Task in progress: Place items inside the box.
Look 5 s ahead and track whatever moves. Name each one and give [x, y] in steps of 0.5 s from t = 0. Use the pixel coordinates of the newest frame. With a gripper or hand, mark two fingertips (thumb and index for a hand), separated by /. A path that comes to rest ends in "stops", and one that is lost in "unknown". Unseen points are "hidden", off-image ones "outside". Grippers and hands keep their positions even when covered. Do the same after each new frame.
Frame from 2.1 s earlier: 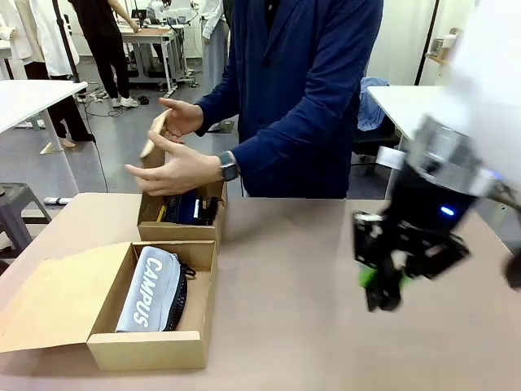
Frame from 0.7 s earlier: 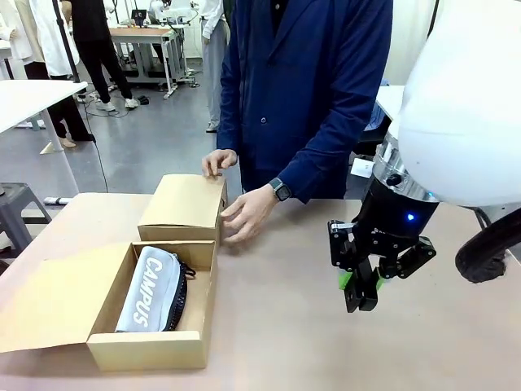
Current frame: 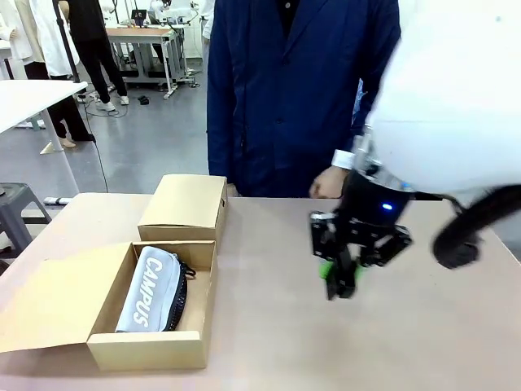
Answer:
black stapler: [341, 275] [212, 253] [179, 280] [160, 292] [177, 302] [190, 312] stops
hand on the left: [239, 197]/[234, 203] outside outside outside outside outside outside [258, 200]/[251, 208] stops
hand on the right: [311, 194]/[318, 198] [339, 200]/[346, 206] outside outside outside outside [353, 200]/[358, 207] stops
robot's right gripper: [352, 280]/[327, 275] [221, 259]/[199, 254] [169, 307]/[148, 302] [176, 295]/[146, 289] [179, 293]/[141, 286] [185, 290]/[136, 279] [216, 256]/[166, 245] [386, 240]/[343, 204] outside outside/[518, 196] outside

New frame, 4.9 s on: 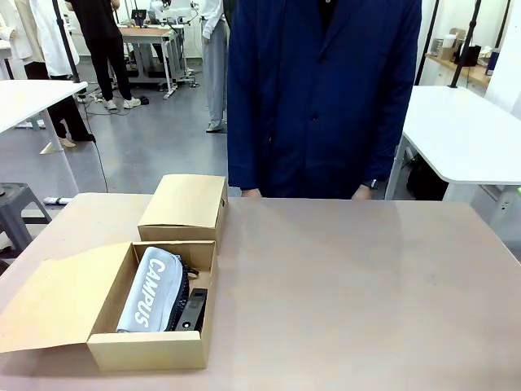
robot's left gripper: outside outside [60, 160]/[62, 154] [38, 219]/[42, 185] [38, 221]/[44, 187] outside/[18, 269] outside/[5, 287] outside/[12, 290] outside/[20, 307] outside/[31, 310] [29, 333]/[62, 297]

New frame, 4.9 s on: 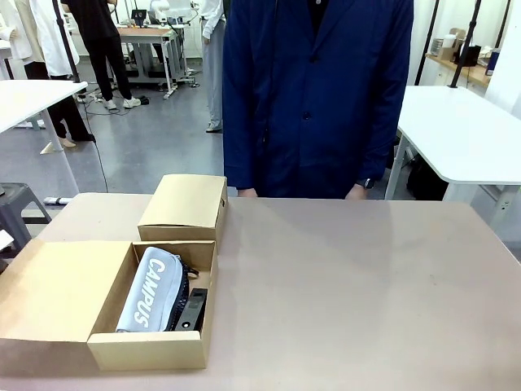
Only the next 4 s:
large cardboard box: [116, 301] [117, 290] [131, 285] [151, 294] [155, 304] stops
robot's left gripper: [23, 339]/[57, 303] [27, 294]/[58, 254] [49, 270]/[77, 226] [144, 278]/[161, 242] [169, 300]/[189, 264] [147, 281]/[169, 247] [61, 223]/[93, 224] outside/[25, 263] outside/[31, 261]

